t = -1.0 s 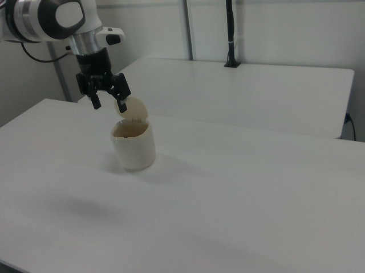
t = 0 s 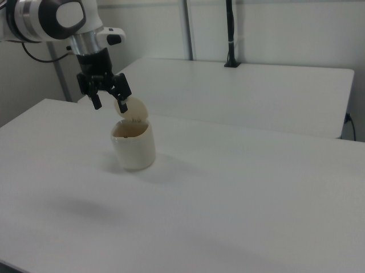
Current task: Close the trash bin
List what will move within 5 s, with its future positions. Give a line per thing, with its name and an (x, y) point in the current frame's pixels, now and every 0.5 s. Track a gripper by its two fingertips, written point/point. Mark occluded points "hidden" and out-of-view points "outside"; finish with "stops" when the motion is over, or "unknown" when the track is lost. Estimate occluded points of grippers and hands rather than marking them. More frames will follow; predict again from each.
cream trash bin lid: (131, 109) (131, 109) (131, 109) (131, 109) (131, 109) (131, 109) (131, 113) (131, 120) (130, 126) stops
gripper: (125, 111)/(101, 108) (121, 114)/(107, 112) (114, 114)/(114, 114) (118, 105)/(118, 105) (122, 87)/(122, 87) (127, 86)/(127, 86) (130, 93)/(130, 93) (127, 111)/(127, 111) (127, 127)/(127, 127) (128, 131)/(128, 131) (126, 131)/(126, 131)

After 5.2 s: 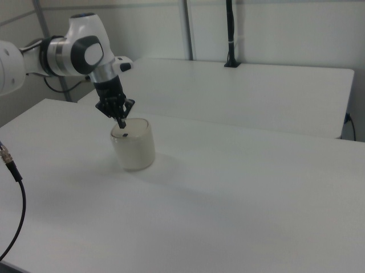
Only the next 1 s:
gripper: (124, 127)/(124, 127) (123, 110)/(123, 110) (116, 116)/(113, 116)

